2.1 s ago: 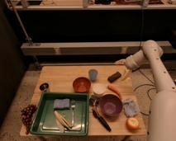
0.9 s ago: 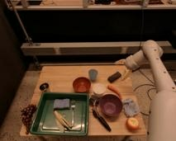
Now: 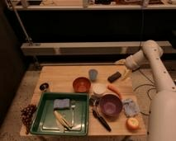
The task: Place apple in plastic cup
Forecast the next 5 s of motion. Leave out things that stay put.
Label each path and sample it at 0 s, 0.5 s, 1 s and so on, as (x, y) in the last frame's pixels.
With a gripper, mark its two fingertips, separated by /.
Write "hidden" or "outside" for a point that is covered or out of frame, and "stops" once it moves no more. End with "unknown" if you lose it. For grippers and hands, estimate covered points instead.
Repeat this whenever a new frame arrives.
robot's right gripper: (119, 79)/(114, 64) (124, 82)/(118, 68) (129, 89)/(123, 73) (132, 96)/(125, 80) (131, 95)/(125, 79) (133, 96)/(126, 79) (142, 102)/(135, 83) (150, 110)/(143, 89) (154, 114)/(147, 93) (155, 115)/(147, 94) (158, 126)/(150, 103)

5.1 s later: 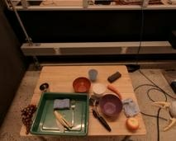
red-yellow apple: (133, 124) (133, 124) (133, 124) (133, 124) (133, 124) (132, 123) (132, 122) (133, 119) (136, 114) (135, 114) (135, 113)
light blue cloth: (131, 108) (131, 108) (130, 108) (130, 108) (130, 108) (129, 108) (128, 109) (128, 109) stops
robot's right gripper: (159, 127)/(150, 105) (154, 133)/(145, 110) (145, 132)/(137, 110) (138, 131)/(130, 109) (137, 132)/(128, 111) (135, 131)/(127, 112) (131, 126)/(128, 118) (132, 120)/(131, 119) (133, 114)/(132, 112) (133, 112)/(132, 111) (133, 112)/(132, 111)

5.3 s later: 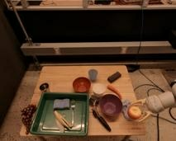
red-yellow apple: (134, 112) (132, 109) (130, 105) (128, 102) (127, 101) (126, 97) (120, 90) (112, 83) (106, 78) (101, 75) (102, 71)
robot's right gripper: (132, 111)/(131, 110) (125, 102)/(125, 101) (125, 102)/(125, 101) (125, 101)/(124, 99) (124, 100)/(124, 99) (124, 97)/(124, 96) (119, 88)/(119, 87) (110, 80)/(110, 79) (103, 78)/(103, 77) (99, 74)/(99, 73) (101, 70)/(101, 69)

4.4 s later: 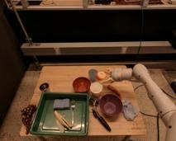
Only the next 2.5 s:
red-yellow apple: (101, 76) (103, 72) (101, 66) (98, 70) stops
robot's right gripper: (100, 75)/(100, 74) (101, 71)/(101, 70) (100, 66)/(100, 65) (97, 69)/(97, 68) (97, 70)/(97, 69) (94, 68)/(95, 68)

